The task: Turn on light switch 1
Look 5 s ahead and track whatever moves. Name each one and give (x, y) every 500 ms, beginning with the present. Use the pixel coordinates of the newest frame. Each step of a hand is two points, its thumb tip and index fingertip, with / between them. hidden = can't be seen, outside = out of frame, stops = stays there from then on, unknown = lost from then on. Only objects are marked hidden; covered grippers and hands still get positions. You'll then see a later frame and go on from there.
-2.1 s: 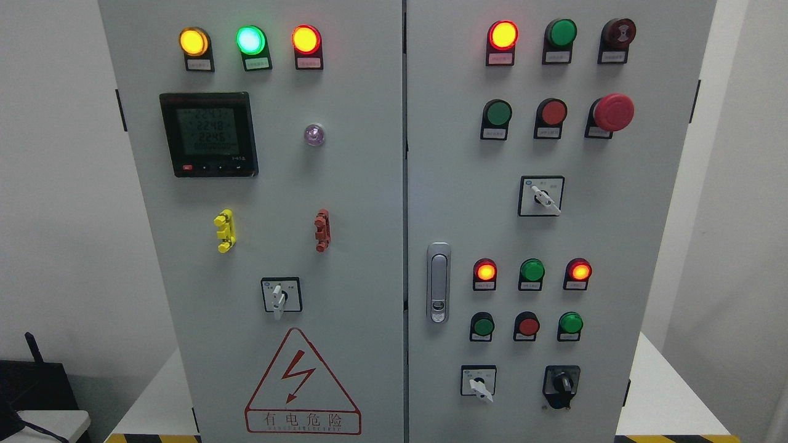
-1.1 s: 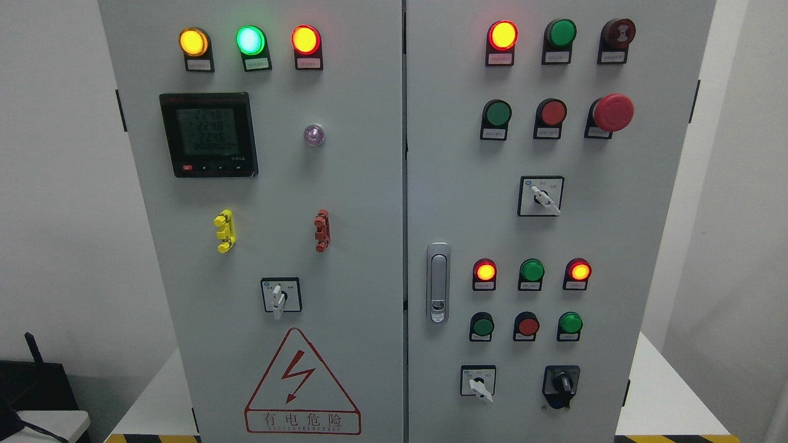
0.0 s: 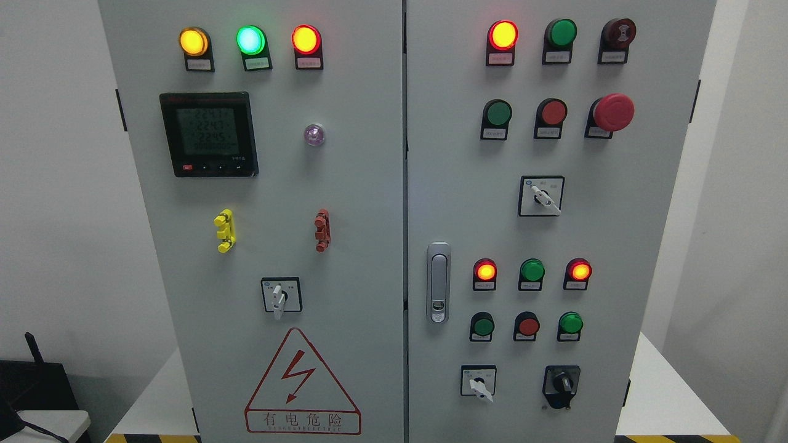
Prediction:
grey robot hand: outside outside outside outside outside (129, 438)/(128, 418) (176, 412)/(173, 397) (224, 385)/(219, 376) (256, 369)/(247, 366) (271, 354)/(260, 357) (274, 335)/(262, 343)

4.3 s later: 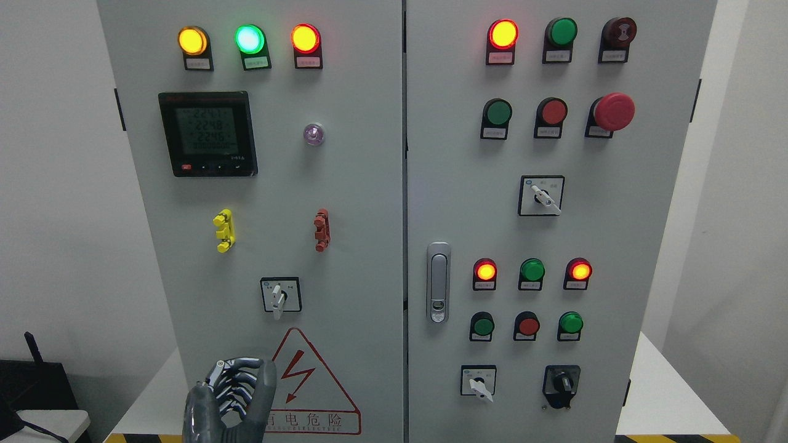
grey robot hand: (270, 363)/(259, 363) (273, 344)/(261, 350) (276, 326)/(263, 337) (279, 311)/(265, 325) (281, 306)/(267, 316) (283, 302)/(269, 308) (284, 298)/(270, 306) stops

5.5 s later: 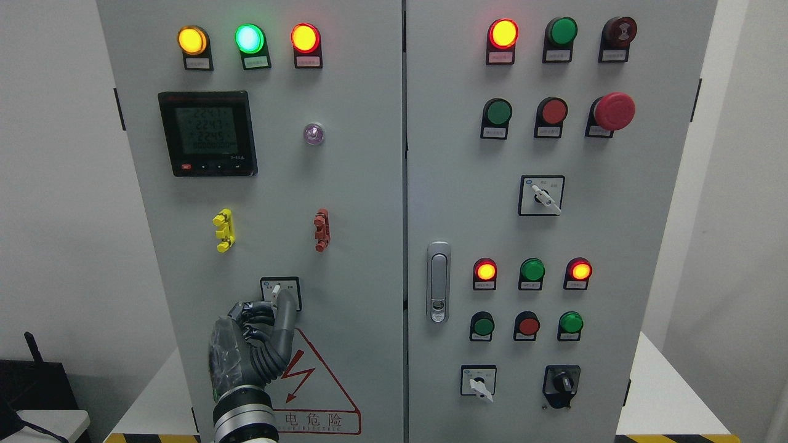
grey robot hand: (287, 293)/(272, 306) (287, 292)/(272, 306) (286, 292)/(272, 306) (285, 292)/(272, 306) (283, 292)/(271, 306) (281, 291)/(270, 306) stops

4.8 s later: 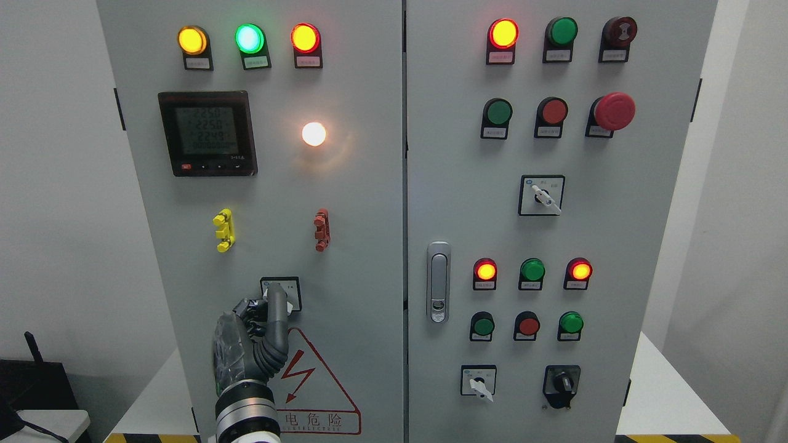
grey robot hand: (276, 288)/(266, 304) (274, 292)/(264, 308) (272, 296)/(263, 312) (275, 308)/(263, 321) (279, 337)/(267, 346) outside outside outside outside outside outside

